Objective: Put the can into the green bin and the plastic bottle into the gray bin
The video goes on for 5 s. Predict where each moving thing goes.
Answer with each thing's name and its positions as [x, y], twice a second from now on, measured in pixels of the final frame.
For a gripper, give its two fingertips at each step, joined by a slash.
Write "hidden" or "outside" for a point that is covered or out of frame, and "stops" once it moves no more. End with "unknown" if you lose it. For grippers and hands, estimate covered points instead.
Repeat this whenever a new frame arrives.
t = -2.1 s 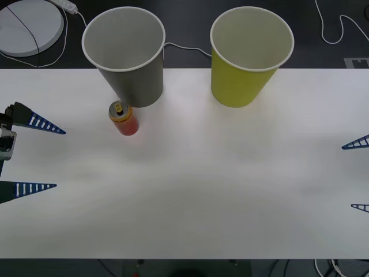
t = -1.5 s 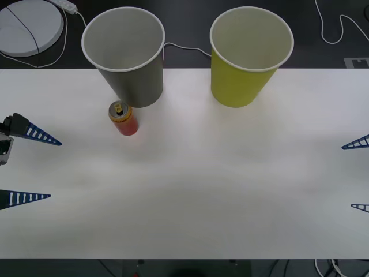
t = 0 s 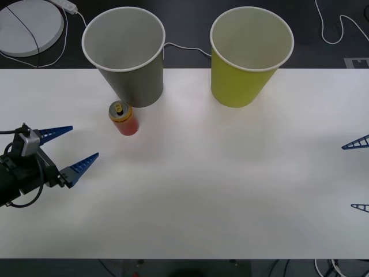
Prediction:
orange and red drink can: [124, 118] [124, 118] [124, 118] [124, 118] [124, 118] [124, 118] [124, 118] [125, 119] [126, 117] [114, 124] [95, 125]
robot's left gripper: [97, 156]/[74, 130] [108, 152]/[80, 132] [114, 149]/[84, 133] [123, 144]/[95, 129] [131, 137]/[104, 122] [139, 128]/[113, 113] [147, 122]/[121, 108] [143, 119]/[126, 110] [137, 116]/[130, 113] [126, 122]/[120, 118] [111, 132]/[106, 127]

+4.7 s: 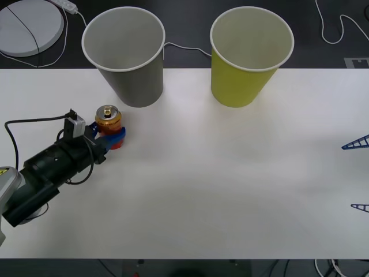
orange and red drink can: [110, 127] [87, 124] [65, 120] [70, 95] [79, 66] [113, 41] [157, 18] [204, 2] [250, 1] [270, 2] [273, 8]
robot's left gripper: [123, 127]/[117, 122] [103, 132]/[98, 127] [81, 127]/[77, 121] [75, 106]/[71, 99] [93, 78]/[88, 71] [128, 35]/[123, 28] [175, 14]/[169, 7] outside outside outside [292, 3]/outside

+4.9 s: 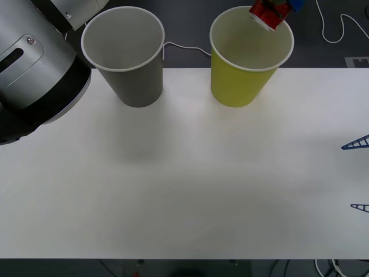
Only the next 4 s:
orange and red drink can: [275, 4] [259, 33] [242, 63] [237, 76] stops
robot's left gripper: [292, 3]/outside [300, 9]/outside [301, 11]/outside [265, 8]/outside [184, 14]/outside [126, 37]/[107, 2] [82, 70]/[74, 32] [53, 119]/[52, 73] [40, 160]/[46, 110]

